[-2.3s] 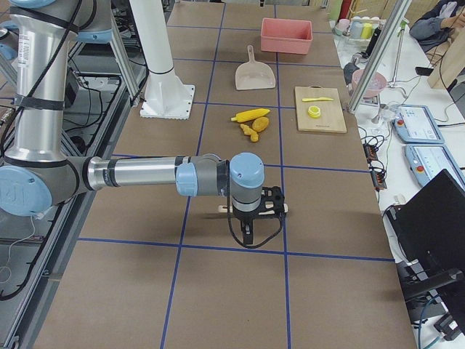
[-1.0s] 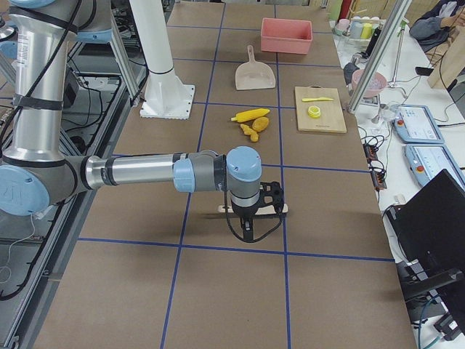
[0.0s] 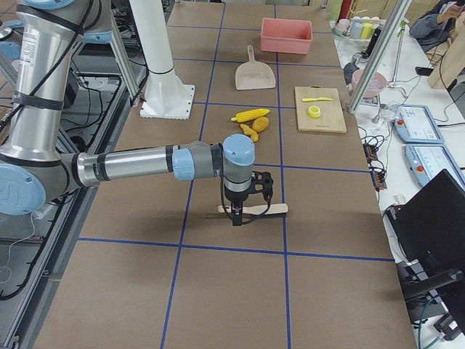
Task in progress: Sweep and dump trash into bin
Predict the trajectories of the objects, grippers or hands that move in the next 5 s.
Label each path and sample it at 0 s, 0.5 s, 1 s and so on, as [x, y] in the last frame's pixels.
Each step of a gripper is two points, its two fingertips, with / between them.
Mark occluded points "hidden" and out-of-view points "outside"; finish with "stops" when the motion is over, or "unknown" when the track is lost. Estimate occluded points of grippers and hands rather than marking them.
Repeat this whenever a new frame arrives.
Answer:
robot's left gripper: outside outside outside [284, 1]/[277, 7] [279, 19]/[266, 23] [268, 37]/[254, 39] [265, 48]/[250, 48] [260, 52]/[246, 52] [258, 52]/[244, 52] [257, 54]/[244, 54] [257, 57]/[243, 58]
robot's right gripper: [232, 196]/[233, 218] [222, 198]/[224, 219] [225, 204]/[227, 225] [230, 202]/[230, 222] [227, 203]/[228, 223] [226, 204]/[227, 223] [230, 204]/[231, 216] [230, 205]/[231, 215] stops

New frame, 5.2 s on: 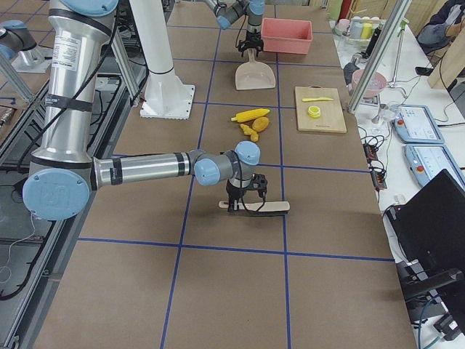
beige hand brush with black bristles: [256, 207] [261, 198] [266, 188] [270, 182] [272, 182] [273, 183] [274, 183] [270, 170] [267, 157] [255, 154] [250, 147]
beige dustpan: [254, 72] [255, 72] [255, 71] [255, 70] [256, 64] [258, 63] [259, 69] [257, 79] [255, 89] stops
robot's left gripper: [258, 59]/[244, 59] [259, 61]/[245, 61] [256, 64]/[248, 64] [254, 64]/[250, 64] [253, 56]/[249, 56] [257, 52]/[253, 52] [258, 58]/[253, 58] [253, 70]/[248, 69] [255, 77]/[250, 77] [255, 78]/[250, 78] [252, 80]/[247, 80]
robot's right gripper: [230, 205]/[231, 211] [237, 195]/[237, 201] [239, 186]/[239, 191] [244, 182]/[244, 187] [245, 184]/[246, 190] [246, 185]/[247, 191] [247, 184]/[248, 190] [247, 173]/[249, 179] [236, 161]/[238, 167] [224, 156]/[226, 163] [222, 148]/[222, 154]

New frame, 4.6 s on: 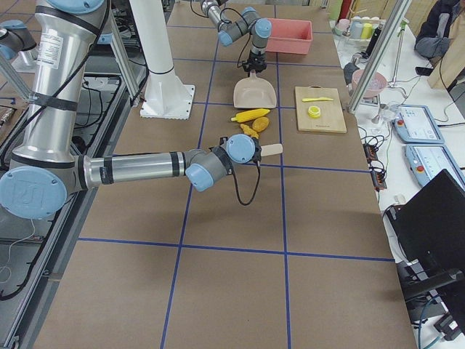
beige hand brush with black bristles: [252, 154] [249, 145] [246, 137] [248, 134] [250, 132] [248, 130] [249, 124] [250, 118] [251, 112] [252, 106] [254, 109]
orange-brown potato: [260, 124] [260, 124] [260, 123] [261, 122] [262, 121] [262, 119] [262, 116] [262, 111] [261, 107] [260, 102] [260, 101]
yellow-brown ginger root: [250, 132] [250, 133] [250, 133] hidden hidden hidden hidden hidden hidden [240, 121] hidden
robot's right gripper: [223, 155]/[224, 162] [223, 144]/[223, 150] [220, 135]/[221, 141] [223, 138]/[224, 143] [229, 131]/[229, 136] [226, 127]/[227, 132] [227, 123]/[227, 128] [229, 113]/[229, 118] [228, 105]/[229, 110] [230, 101]/[230, 106] [234, 102]/[234, 107]

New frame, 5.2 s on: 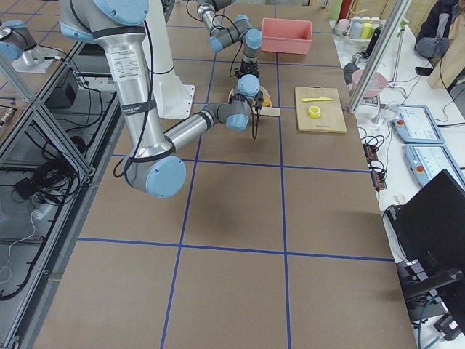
beige hand brush with black bristles: [254, 111] [243, 114] [231, 118] [227, 118] [228, 115] [229, 111] [231, 106] [234, 102] [238, 101] [242, 99] [253, 104]
orange-brown potato: [260, 101] [260, 101] [260, 101] [260, 101] [260, 102] [260, 101] [260, 100] [260, 99] [261, 98] [261, 98] [265, 92]
yellow-brown ginger root: hidden hidden [242, 116] [243, 114] [245, 112] [247, 109] [249, 105] [250, 103] [251, 105] [252, 106] hidden
robot's right gripper: [232, 106]/[232, 111] [220, 109]/[218, 114] [209, 105]/[206, 109] [202, 103]/[199, 107] [205, 99]/[202, 103] [208, 95]/[206, 99] [211, 90]/[208, 94] [212, 86]/[210, 90] [216, 85]/[213, 89] [221, 83]/[218, 86] [231, 85]/[228, 89]

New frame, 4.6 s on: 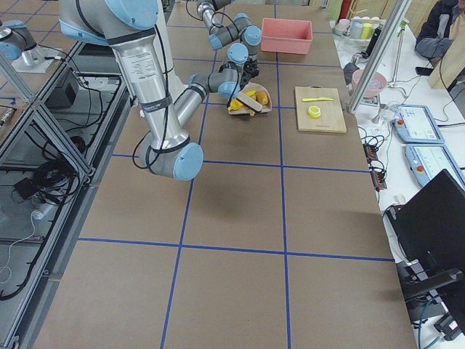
beige hand brush with black bristles: [243, 99] [256, 106] [268, 114] [272, 131] [273, 149] [265, 167] [261, 182] [261, 197] [260, 203] [258, 208] [258, 210]
beige dustpan: [250, 97] [255, 88] [260, 77] [279, 50] [295, 23] [297, 5] [290, 1] [280, 1] [282, 3] [283, 6] [282, 9]
yellow corn cob: [242, 100] hidden hidden hidden [288, 29] [291, 8] [288, 1] hidden hidden hidden [275, 12]
orange-brown potato: [262, 98] [267, 90] [272, 80] [288, 49] [300, 19] [302, 2] hidden hidden hidden hidden [287, 5]
yellow-brown ginger root: [252, 106] hidden hidden hidden [298, 27] [302, 9] hidden hidden hidden hidden [282, 15]
robot's left gripper: [249, 84]/[244, 84] [251, 83]/[246, 83] [258, 72]/[253, 72] [269, 49]/[265, 50] [278, 23]/[275, 25] [277, 2]/[274, 3] outside outside outside outside [274, 0]/[270, 1]
robot's right gripper: [223, 82]/[220, 86] [234, 87]/[231, 91] [243, 103]/[241, 108] [251, 122]/[250, 127] [244, 146]/[244, 151] [237, 165]/[238, 171] [235, 182]/[236, 187] [233, 199]/[233, 204] [228, 204]/[228, 209] stops

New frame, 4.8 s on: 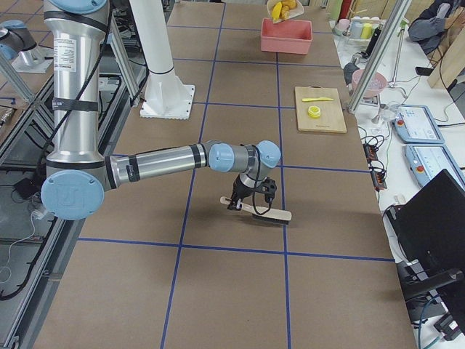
beige hand brush with black bristles: [258, 211] [257, 208] [255, 207] [250, 208] [246, 209] stops
beige dustpan: [284, 7] [280, 10] [277, 12] [276, 12] [275, 12] [274, 8] [266, 6] [264, 4] [265, 3] hidden hidden
yellow corn cob: [277, 11] [272, 14] [272, 17] [279, 21] [284, 25] [282, 36] stops
orange-brown potato: [289, 4] [286, 7] [284, 11] [287, 16] [289, 19] [287, 15] [279, 18] [275, 24] [272, 31] stops
yellow-brown ginger root: [284, 13] [280, 17] [277, 20] hidden hidden [291, 39] stops
robot's left gripper: outside [273, 0]/[270, 1] [271, 1]/[267, 1] [271, 2]/[267, 2] [272, 1]/[268, 1] outside outside outside outside outside outside
robot's right gripper: [231, 203]/[230, 209] [231, 200]/[230, 205] [230, 198]/[229, 204] [230, 197]/[229, 205] [233, 189]/[230, 207] [240, 182]/[239, 201] [257, 186]/[257, 205] [251, 211]/[252, 235] [226, 239]/[225, 266] [224, 243]/[223, 270] [227, 243]/[226, 270]

